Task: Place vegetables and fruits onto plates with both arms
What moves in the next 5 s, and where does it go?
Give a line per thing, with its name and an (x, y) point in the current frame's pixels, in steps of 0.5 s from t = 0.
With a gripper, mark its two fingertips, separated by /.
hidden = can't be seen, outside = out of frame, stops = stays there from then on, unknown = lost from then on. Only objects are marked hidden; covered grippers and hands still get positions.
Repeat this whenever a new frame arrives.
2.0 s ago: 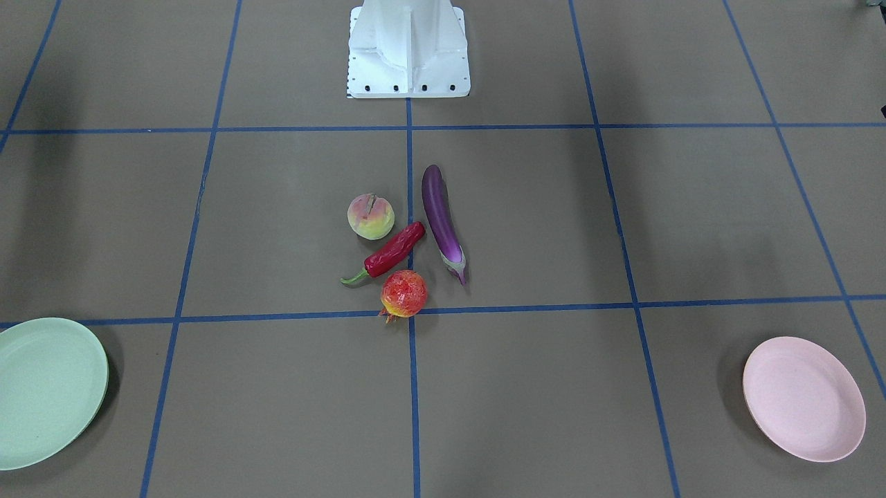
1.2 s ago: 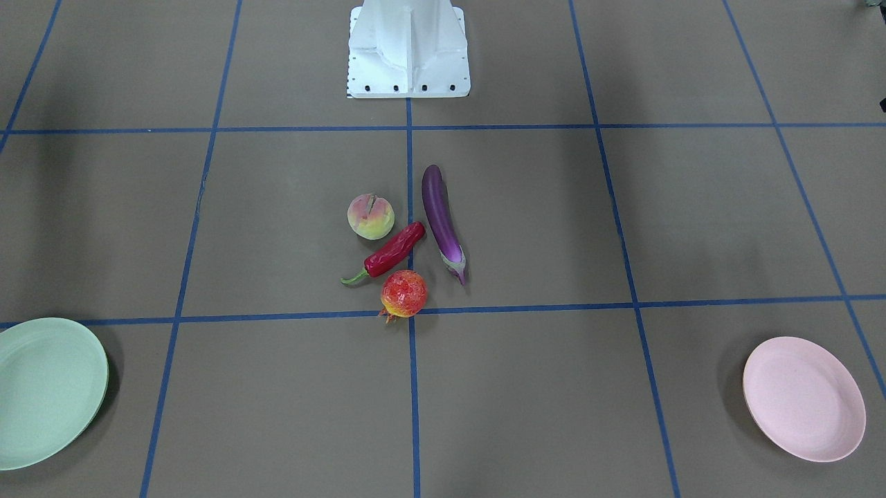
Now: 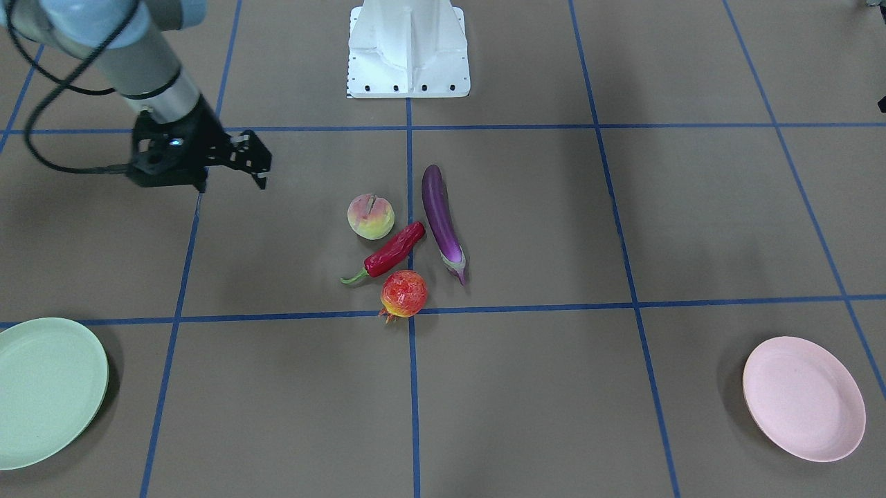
green-pink peach: (371, 216) (371, 216) (371, 216) (371, 216) (361, 223) (331, 245) (228, 294) (87, 358) (71, 351) (55, 344) (50, 342)
robot's right gripper: (263, 187)/(208, 190) (371, 198)/(321, 199) (392, 211)/(345, 212) (396, 218)/(348, 218) (395, 225)/(350, 225) (374, 240)/(329, 240) (247, 300)/(194, 308) (119, 354)/(62, 369) (76, 358)/(20, 371) (72, 358)/(11, 373) (131, 340)/(69, 356)

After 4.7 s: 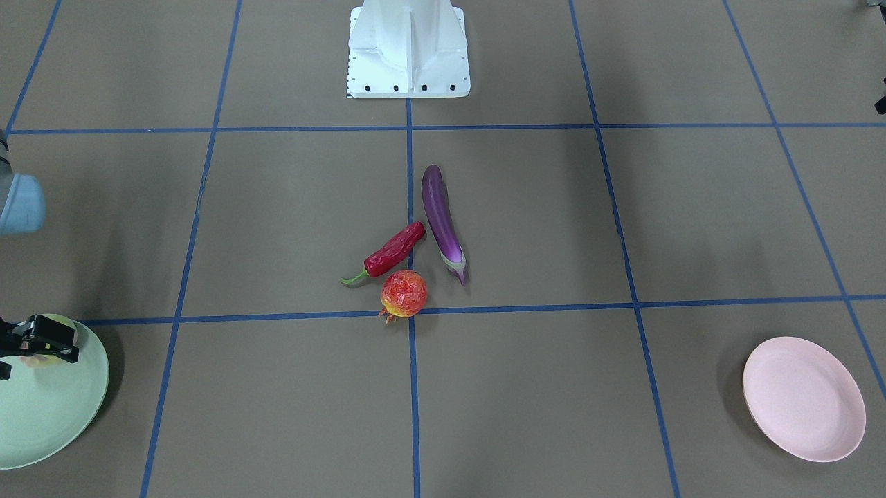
red pomegranate: (404, 293) (404, 293) (404, 293) (404, 293) (404, 293) (398, 298) (378, 313) (359, 328) (312, 343) (209, 360) (106, 377)
robot's right gripper: (75, 357)/(13, 372) (182, 323)/(122, 341) (335, 280)/(283, 306) (426, 264)/(374, 282) (430, 278)/(381, 295) (426, 280)/(378, 296) (424, 283)/(378, 299) (418, 291)/(379, 305) (317, 339)/(273, 364) (125, 371)/(76, 408) (65, 371)/(6, 414)

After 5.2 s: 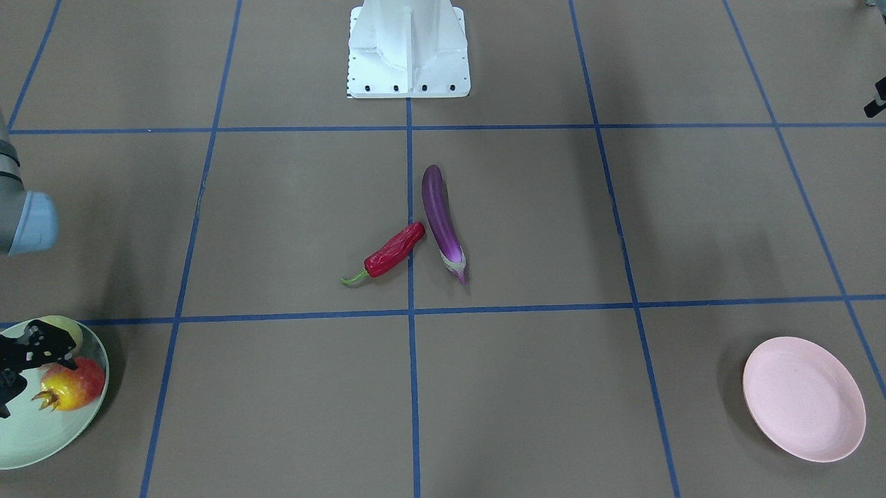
purple eggplant: (442, 223) (442, 223) (442, 223) (442, 223) (442, 223) (442, 223) (459, 238) (485, 261) (510, 284) (615, 331) (758, 389)
robot's left gripper: outside/(867, 114) outside/(876, 129) outside/(863, 173) (803, 217)/(747, 206) (626, 223)/(576, 218) (500, 212)/(454, 217) (462, 197)/(419, 204) (448, 210)/(429, 213) (485, 243)/(465, 244) (626, 300)/(603, 296) (775, 365)/(752, 356)
robot's right gripper: (72, 367)/(9, 409) (94, 357)/(30, 389) (16, 330)/outside outside outside stops

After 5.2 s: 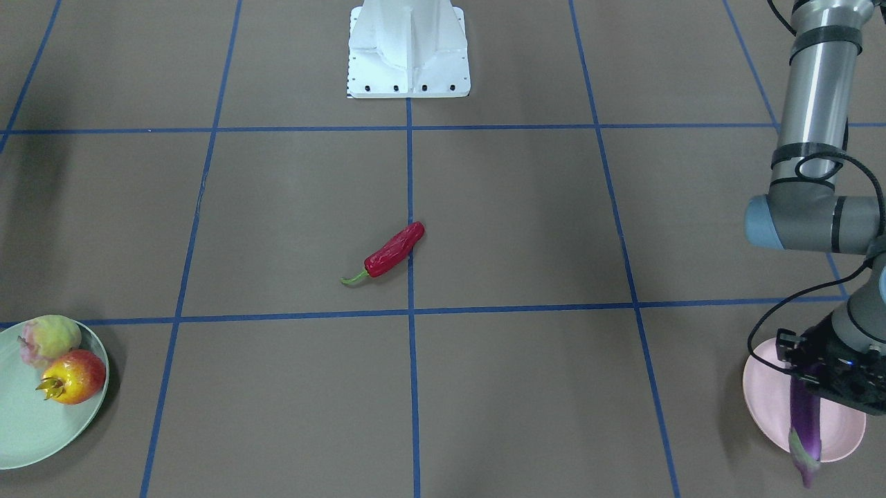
red chili pepper: (389, 253) (389, 253) (389, 253) (389, 253) (389, 253) (389, 255) (400, 265) (434, 280) (563, 315) (719, 354) (835, 378)
robot's left gripper: (809, 376)/(784, 368) (857, 389)/(796, 373) (772, 365)/(711, 358) (531, 292)/(481, 286) (430, 258)/(382, 245) (407, 266)/(364, 253) (401, 272)/(379, 265) (424, 291)/(407, 286) (565, 337)/(546, 331) (745, 377)/(724, 370) (846, 397)/(824, 390)

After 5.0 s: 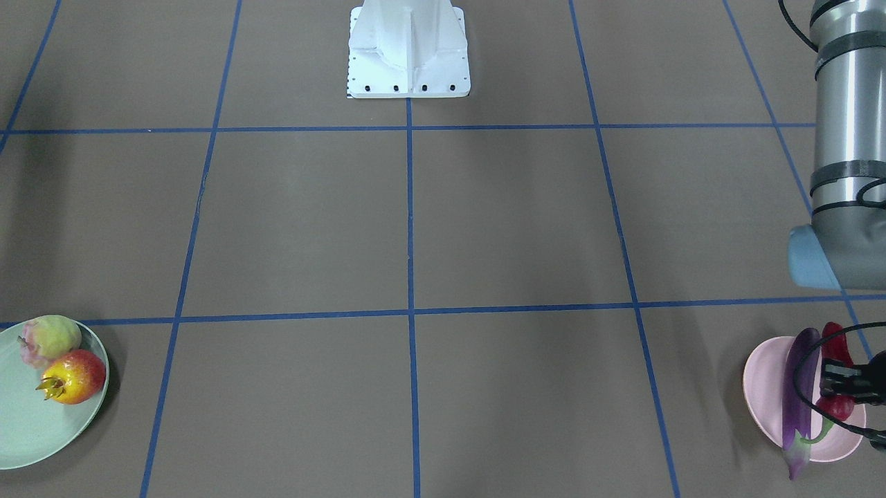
red chili pepper: (835, 378) (835, 387) (836, 397) stops
robot's left gripper: (846, 397)/(824, 390) (860, 401)/(834, 394) (884, 409)/(818, 394) outside/(821, 361) outside outside outside outside outside outside outside

